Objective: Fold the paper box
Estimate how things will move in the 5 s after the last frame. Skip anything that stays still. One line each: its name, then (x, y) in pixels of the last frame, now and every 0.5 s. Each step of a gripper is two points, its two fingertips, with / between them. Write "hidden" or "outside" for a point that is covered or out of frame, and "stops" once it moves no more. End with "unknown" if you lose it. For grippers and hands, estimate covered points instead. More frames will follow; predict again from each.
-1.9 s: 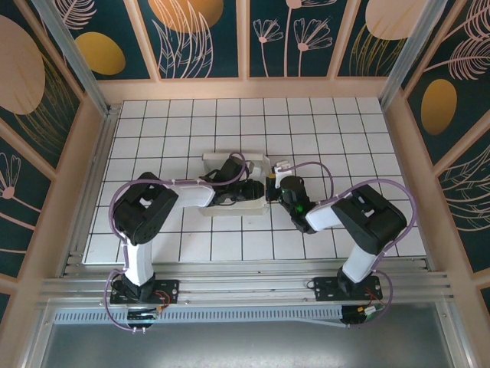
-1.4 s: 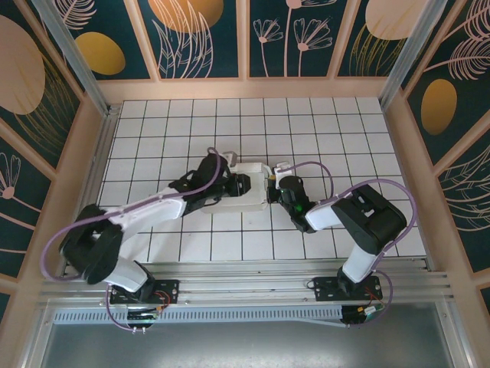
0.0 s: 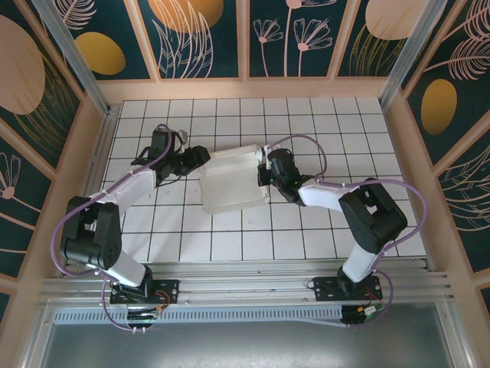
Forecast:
robot's right gripper: (262, 167)/(262, 167) (256, 165)/(256, 165) (248, 167)/(248, 168) (292, 142)/(305, 137) (278, 141)/(283, 130) (265, 153)/(268, 141) (259, 156)/(261, 143) (256, 158)/(258, 145) (262, 165)/(267, 154) (260, 172)/(263, 164) (269, 181)/(273, 173)

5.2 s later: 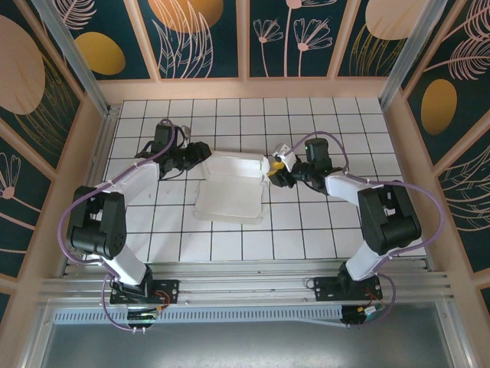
white paper box: (231, 188) (231, 188) (231, 188) (233, 186) (232, 184) (235, 184) (240, 185) (239, 184) (238, 179) (238, 176) (246, 181)
robot's left gripper: (202, 158)/(210, 153) (202, 158)/(210, 153) (202, 158)/(210, 153) (202, 158)/(210, 153) (201, 157)/(209, 152) (200, 158)/(208, 153) (203, 167)/(210, 163) (203, 164)/(211, 160) (204, 163)/(212, 158) (195, 144)/(211, 140) (201, 139)/(218, 141)
robot's right gripper: (267, 175)/(272, 167) (264, 176)/(270, 163) (277, 170)/(284, 159) (264, 171)/(268, 162) (258, 164)/(261, 157) (255, 158)/(258, 153) (250, 158)/(254, 154) (251, 164)/(255, 160) (255, 168)/(255, 167) (258, 150)/(258, 150) (257, 142)/(258, 142)

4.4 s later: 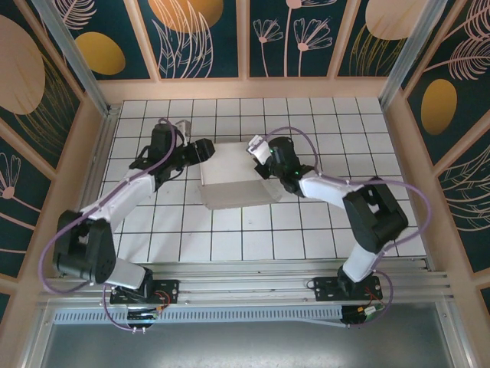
white paper box: (237, 176) (244, 180) (252, 185) (254, 187) (258, 190) (260, 192) (259, 193) (258, 196) (266, 198) stops
robot's left gripper: (198, 151)/(212, 146) (191, 140)/(209, 140) (227, 148)/(237, 156) (234, 161)/(239, 166) (236, 165)/(240, 167) (231, 163)/(236, 166) (233, 164)/(237, 166) (234, 166)/(238, 168) (241, 171)/(245, 173) (241, 170)/(246, 173) (244, 170)/(251, 175)
robot's right gripper: (257, 156)/(257, 155) (258, 143)/(258, 143) (260, 146)/(260, 146) (261, 146)/(261, 146) (260, 149)/(260, 149) (261, 153)/(263, 150) (261, 159)/(264, 153) (261, 161)/(263, 157) (265, 160)/(265, 160) (264, 159)/(264, 159) (259, 158)/(259, 157)

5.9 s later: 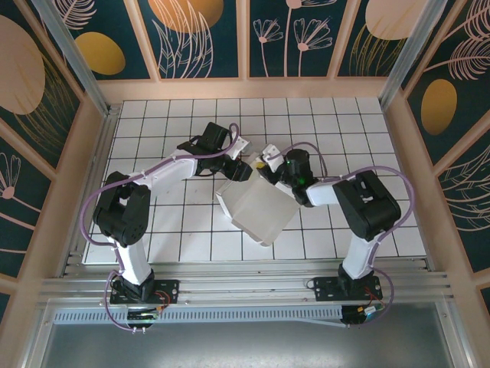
white paper box: (257, 199) (260, 196) (263, 193) stops
robot's left gripper: (242, 168)/(251, 173) (243, 166)/(251, 172) (243, 167)/(251, 172) (243, 166)/(251, 172) (242, 164)/(250, 169) (234, 153)/(249, 159) (238, 146)/(248, 145) (248, 161)/(254, 160) (248, 161)/(254, 160) (247, 160)/(254, 159) (246, 158)/(252, 157)

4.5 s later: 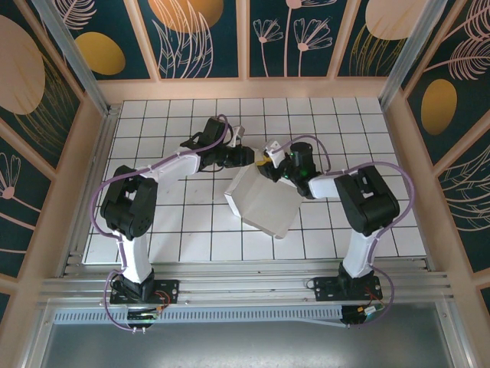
white paper box: (264, 194) (265, 194) (266, 194) (266, 193) (267, 192) (266, 191) (263, 192) (259, 192) (257, 191) stops
robot's left gripper: (247, 160)/(254, 159) (246, 158)/(252, 157) (246, 158)/(253, 157) (248, 158)/(255, 158) (247, 158)/(253, 157) (245, 156)/(252, 156) (243, 157)/(250, 158) (243, 156)/(250, 157) (242, 154)/(248, 155) stops
robot's right gripper: (258, 163)/(262, 158) (262, 161)/(267, 156) (261, 162)/(264, 159) (260, 159)/(262, 157) (258, 158)/(260, 156) (256, 160)/(259, 157) (254, 160)/(255, 159) (252, 158)/(253, 158) (251, 156)/(251, 156) stops

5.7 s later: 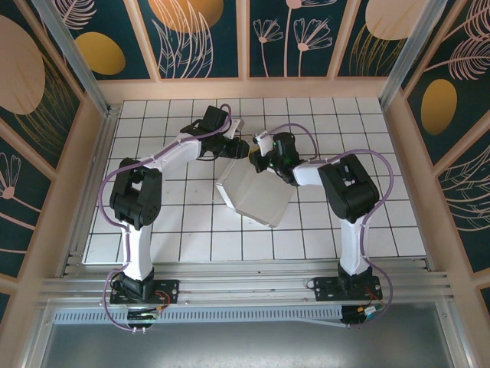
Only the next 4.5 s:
white paper box: (256, 188) (257, 190) (259, 193) (259, 192) (263, 187) (292, 186) (280, 191) stops
robot's left gripper: (241, 152)/(248, 153) (243, 153)/(250, 154) (248, 156)/(255, 157) (248, 155)/(255, 156) (228, 128)/(244, 131) (182, 139)/(208, 145) (187, 149)/(212, 158) (201, 155)/(221, 160) (238, 186)/(251, 191) (243, 186)/(252, 190)
robot's right gripper: (249, 155)/(250, 154) (251, 156)/(252, 156) (259, 164)/(259, 163) (257, 162)/(257, 162) (268, 157)/(268, 157) (266, 160)/(266, 160) (257, 191)/(250, 184) (243, 185)/(241, 173) (296, 207)/(305, 214) (295, 222)/(302, 229)

